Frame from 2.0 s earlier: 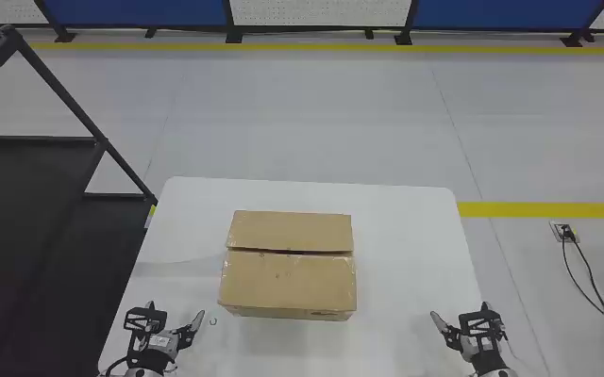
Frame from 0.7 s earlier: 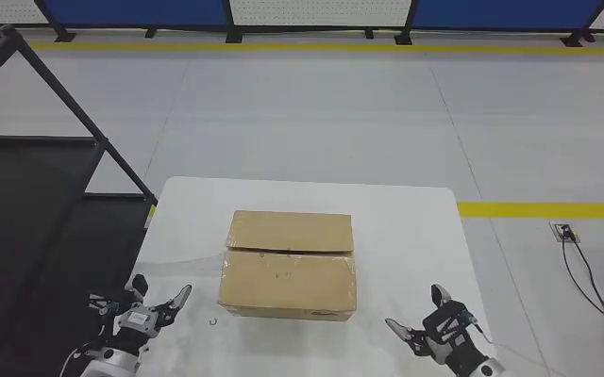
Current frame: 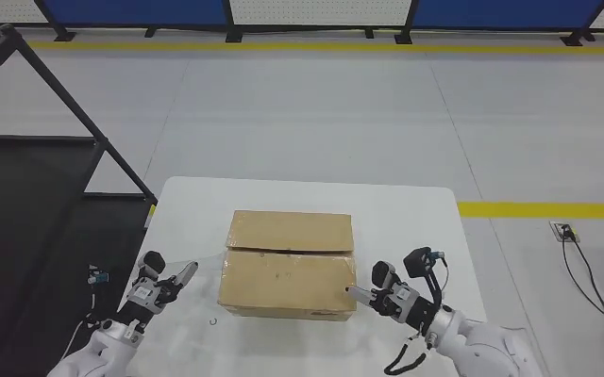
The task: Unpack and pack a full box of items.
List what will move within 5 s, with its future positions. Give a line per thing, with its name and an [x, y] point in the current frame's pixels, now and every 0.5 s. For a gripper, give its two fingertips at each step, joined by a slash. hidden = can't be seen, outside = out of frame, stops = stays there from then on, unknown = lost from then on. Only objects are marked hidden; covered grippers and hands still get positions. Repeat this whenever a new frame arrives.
cardboard box: [289, 266] [289, 266] [288, 266] [288, 266] [288, 277] [288, 286] [288, 286] [288, 286] [288, 282] [288, 276] [289, 272]
robot's left gripper: [154, 254]/[198, 265] [163, 248]/[204, 258] [167, 254]/[197, 266] [164, 250]/[195, 256] [198, 276]/[226, 309] [203, 290]/[234, 326] [202, 290]/[234, 325] [202, 290]/[234, 325] [202, 290]/[234, 325] [202, 290]/[234, 325] [209, 293]/[241, 330]
robot's right gripper: [347, 292]/[377, 268] [346, 276]/[369, 261] [344, 266]/[355, 257] [367, 317]/[354, 282] [353, 371]/[351, 321] [361, 330]/[348, 302] [343, 282]/[339, 282] [324, 241]/[336, 257] [311, 204]/[328, 218] [305, 194]/[325, 205] [306, 174]/[328, 192]

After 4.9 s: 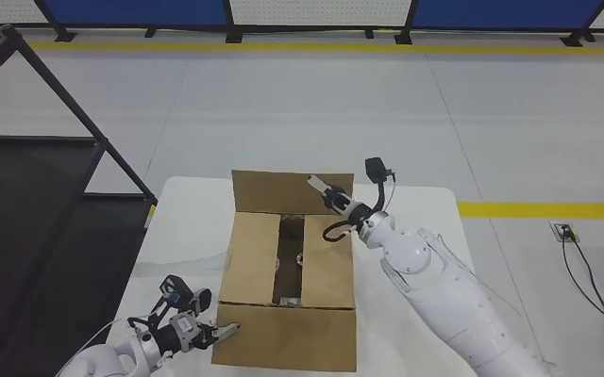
robot's left gripper: [207, 291]/[239, 329] [210, 294]/[244, 332] [215, 297]/[249, 338] [193, 284]/[231, 317] [173, 276]/[214, 292] [174, 280]/[220, 294] [185, 282]/[231, 302] [187, 284]/[233, 307] [162, 280]/[210, 298] [163, 281]/[214, 310] [177, 265]/[230, 293]
robot's right gripper: [310, 177]/[331, 195] [300, 175]/[327, 195] [306, 175]/[335, 197] [291, 177]/[308, 194] [278, 205]/[297, 218] [267, 227]/[291, 237] [258, 232]/[287, 244] [248, 239]/[277, 250] [242, 224]/[265, 236] [223, 219]/[244, 226] [206, 229]/[228, 231]

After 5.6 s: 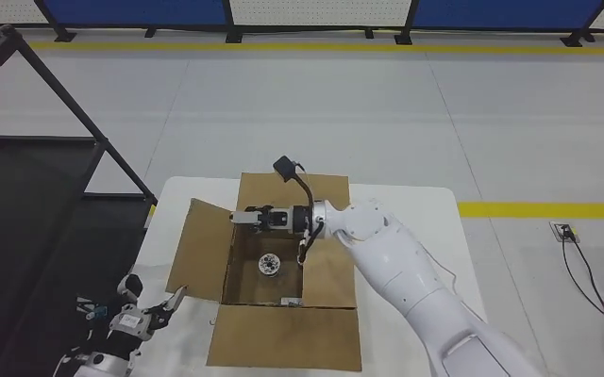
robot's left gripper: [131, 276]/[188, 288] [127, 290]/[182, 298] [127, 294]/[181, 301] [97, 281]/[159, 290] [109, 259]/[174, 296] [232, 244]/[273, 287] [241, 248]/[280, 284] [257, 253]/[294, 275] [278, 261]/[309, 275] [302, 262]/[329, 270] [312, 255]/[336, 263]
robot's right gripper: [233, 217]/[245, 219] [264, 205]/[269, 209] [267, 206]/[273, 211] [271, 215]/[278, 217] [310, 228]/[306, 219] [351, 236]/[344, 219] [354, 234]/[345, 217] [381, 231]/[366, 214] [395, 231]/[378, 212] [412, 238]/[391, 217] [413, 241]/[393, 218]

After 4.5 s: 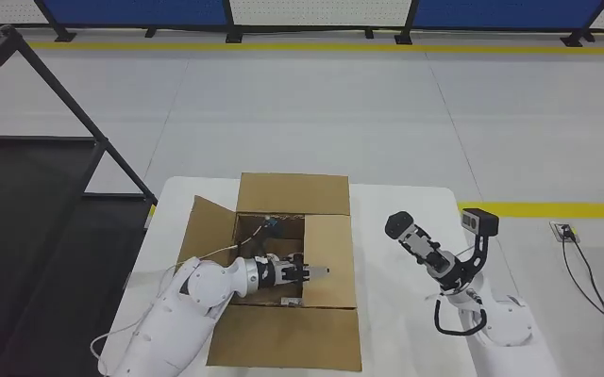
robot's left gripper: [302, 262]/[329, 270] [312, 255]/[336, 263] [328, 246]/[354, 263] [360, 253]/[394, 283] [361, 255]/[397, 276] [380, 269]/[421, 287] [381, 271]/[424, 285] [380, 238]/[420, 252] [279, 230]/[319, 254] [198, 261]/[228, 280] [177, 253]/[197, 258]
robot's right gripper: [412, 238]/[391, 217] [413, 241]/[393, 218] [462, 241]/[432, 215] [495, 258]/[462, 227] [524, 250]/[482, 220] [562, 262]/[510, 229] [560, 256]/[508, 223] [534, 236]/[488, 212] [439, 213]/[423, 192] [395, 208]/[390, 191] [322, 238]/[346, 206]

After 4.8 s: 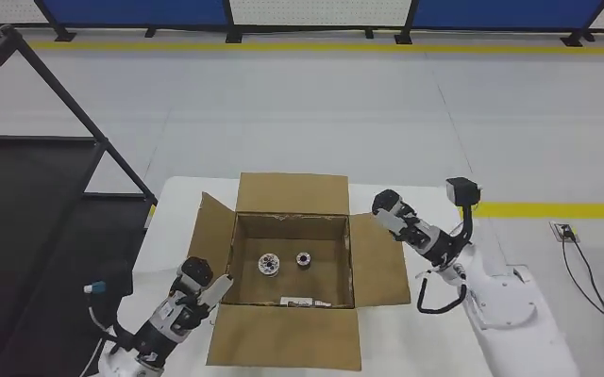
small metal cylinder: [304, 260] [304, 260] hidden hidden hidden hidden [283, 243] [349, 213] [424, 225] [430, 244] [433, 255]
robot's left gripper: [200, 261]/[230, 280] [108, 266]/[107, 257] [80, 275]/[61, 268] stops
robot's right gripper: [379, 215]/[379, 196] [284, 262]/[321, 217] [276, 279]/[310, 235] [281, 274]/[317, 239] [289, 274]/[320, 247] [293, 260]/[300, 254] [279, 250]/[286, 242] [343, 208]/[355, 204] [419, 224]/[431, 224] [430, 251]/[440, 251] [425, 256]/[436, 256]

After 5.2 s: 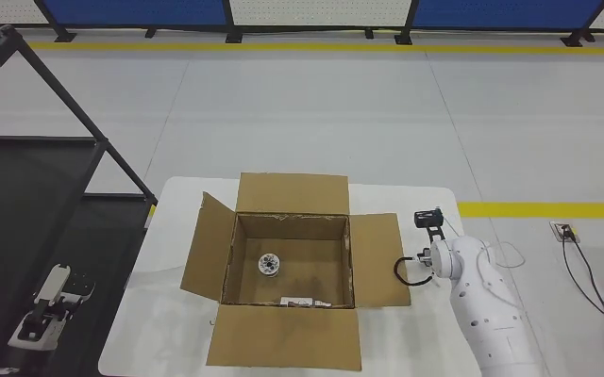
round metal flange with holes: [269, 265] [269, 265] [269, 265] [269, 265] [269, 265] [268, 263] [265, 255] [263, 245] [327, 228] [415, 235] [438, 260]
robot's right gripper: [416, 257]/[444, 255] [420, 236]/[478, 237] [380, 206]/[445, 193] [289, 257]/[331, 214] [254, 283]/[290, 244] [251, 278]/[288, 245] [259, 267]/[273, 254] [253, 253]/[266, 239] [306, 228]/[324, 215] [415, 235]/[439, 232] [434, 270]/[456, 270]

